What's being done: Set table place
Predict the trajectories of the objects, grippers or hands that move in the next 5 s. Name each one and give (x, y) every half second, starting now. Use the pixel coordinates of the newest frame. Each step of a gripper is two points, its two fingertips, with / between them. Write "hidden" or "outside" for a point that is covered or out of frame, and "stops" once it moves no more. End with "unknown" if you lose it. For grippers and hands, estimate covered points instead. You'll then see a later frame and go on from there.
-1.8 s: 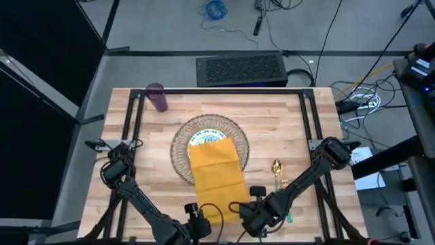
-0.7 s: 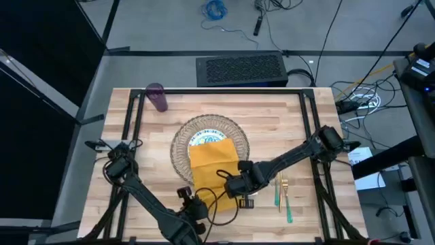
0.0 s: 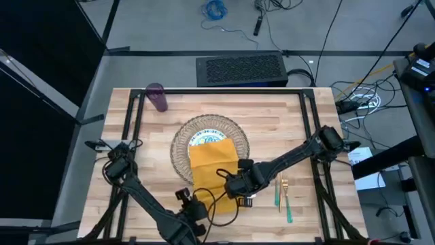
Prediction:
left gripper: (198, 207)/(200, 208) (198, 208)/(200, 210) (196, 205)/(205, 210) (192, 191)/(203, 198) (190, 177)/(200, 186) (183, 169)/(191, 180) (186, 157)/(191, 169) (186, 150)/(190, 160) (187, 146)/(190, 155) stops
right gripper: (237, 195)/(236, 197) (239, 197)/(239, 199) (240, 198)/(237, 207) (238, 186)/(237, 197) (236, 163)/(236, 175) (240, 155)/(241, 167) (237, 146)/(238, 158) (234, 134)/(233, 144) (234, 131)/(232, 140) (232, 132)/(230, 141) (230, 135)/(228, 144)

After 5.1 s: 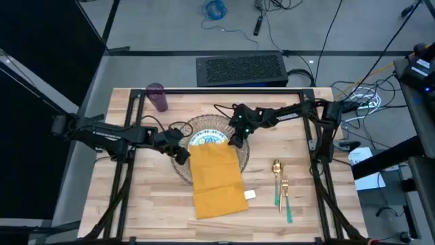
yellow cloth napkin: (217, 180) (219, 182) (227, 184) stops
round wicker charger: (211, 150) (213, 152) (222, 157) stops
blue and white patterned plate: (209, 150) (212, 152) (218, 161) stops
left gripper: (188, 145)/(191, 154) (187, 145)/(190, 155) (188, 146)/(191, 155) (192, 147)/(195, 156) (196, 151)/(198, 160) (200, 154)/(201, 162) stops
right gripper: (230, 136)/(228, 144) (232, 138)/(229, 145) (234, 138)/(232, 144) (234, 141)/(233, 145) stops

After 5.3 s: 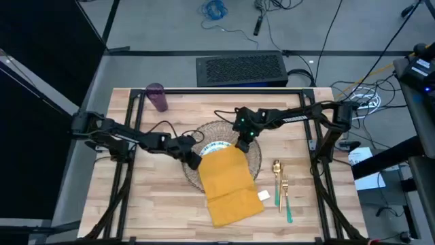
left gripper: (201, 157)/(202, 159) (208, 165)/(209, 167) (208, 179)/(209, 181) (206, 176)/(207, 178) (204, 174)/(204, 176) (201, 171)/(202, 173) (204, 161)/(205, 163) (205, 154)/(206, 156) stops
right gripper: (236, 144)/(235, 146) (241, 145)/(239, 147) (243, 159)/(242, 161) (239, 156)/(238, 158) (235, 152)/(234, 154) (233, 149)/(232, 151) (235, 147)/(234, 149) (242, 142)/(240, 144) (239, 140)/(240, 147) (235, 138)/(237, 147) (233, 137)/(235, 147)

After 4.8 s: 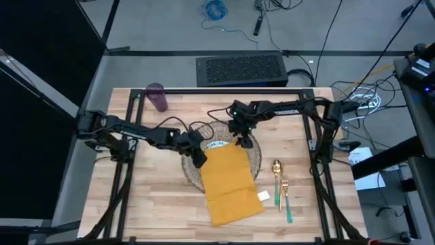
yellow cloth napkin: (230, 184) (230, 184) (231, 184) (231, 184) (231, 184) (231, 184) (231, 184) (231, 184) (231, 185) (232, 190) (233, 195)
left gripper: (205, 153)/(206, 155) (205, 153)/(206, 155) (205, 153)/(206, 155) (205, 153)/(206, 155) (205, 153)/(206, 155) (205, 153)/(206, 155) (205, 153)/(206, 155) (205, 153)/(206, 155) (206, 155)/(207, 157) (208, 170)/(209, 172) (209, 183)/(210, 185)
right gripper: (233, 135)/(236, 145) (233, 140)/(236, 149) (237, 142)/(239, 149) (240, 142)/(241, 147) (241, 144)/(241, 147) (241, 145)/(242, 147) (241, 145)/(242, 147) (241, 145)/(242, 148) (241, 147)/(241, 149) (245, 160)/(245, 162) (249, 171)/(249, 173)

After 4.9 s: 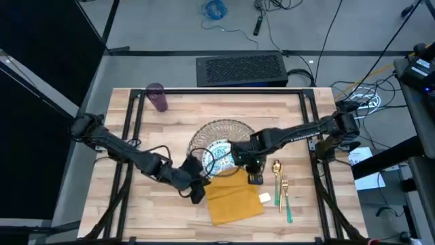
yellow cloth napkin: (233, 195) (234, 198) (235, 203) (236, 206) (236, 208) (235, 208) (234, 208) stops
left gripper: (209, 181)/(210, 183) (208, 189)/(209, 191) (214, 204)/(214, 206) (216, 217)/(217, 219) (217, 227)/(217, 229) (216, 229)/(217, 231) (214, 226)/(215, 228) (212, 222)/(213, 224) (210, 218)/(212, 220) (211, 215)/(213, 217) (212, 212)/(214, 214)
right gripper: (248, 169)/(248, 171) (252, 177)/(252, 179) (259, 192)/(259, 194) (261, 205)/(261, 207) (262, 214)/(261, 216) (257, 212)/(257, 214) (254, 208)/(253, 210) (251, 204)/(250, 206) stops

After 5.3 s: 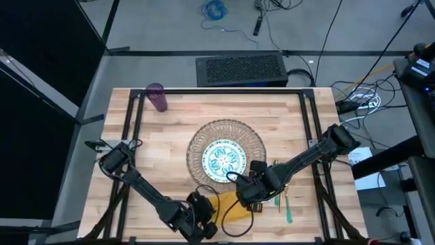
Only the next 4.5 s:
left gripper: (213, 210)/(214, 212) (211, 209)/(213, 211) (210, 208)/(211, 210) (209, 208)/(210, 210) (212, 210)/(215, 213) (210, 212)/(218, 217) (211, 213)/(220, 218) stops
right gripper: (249, 202)/(249, 204) (252, 205)/(251, 208) (254, 208)/(253, 211) (256, 210)/(254, 214) (260, 209)/(256, 216) (264, 218)/(260, 226) (268, 217)/(262, 225) (262, 213)/(255, 220) (254, 213)/(247, 221) (252, 214)/(245, 221)

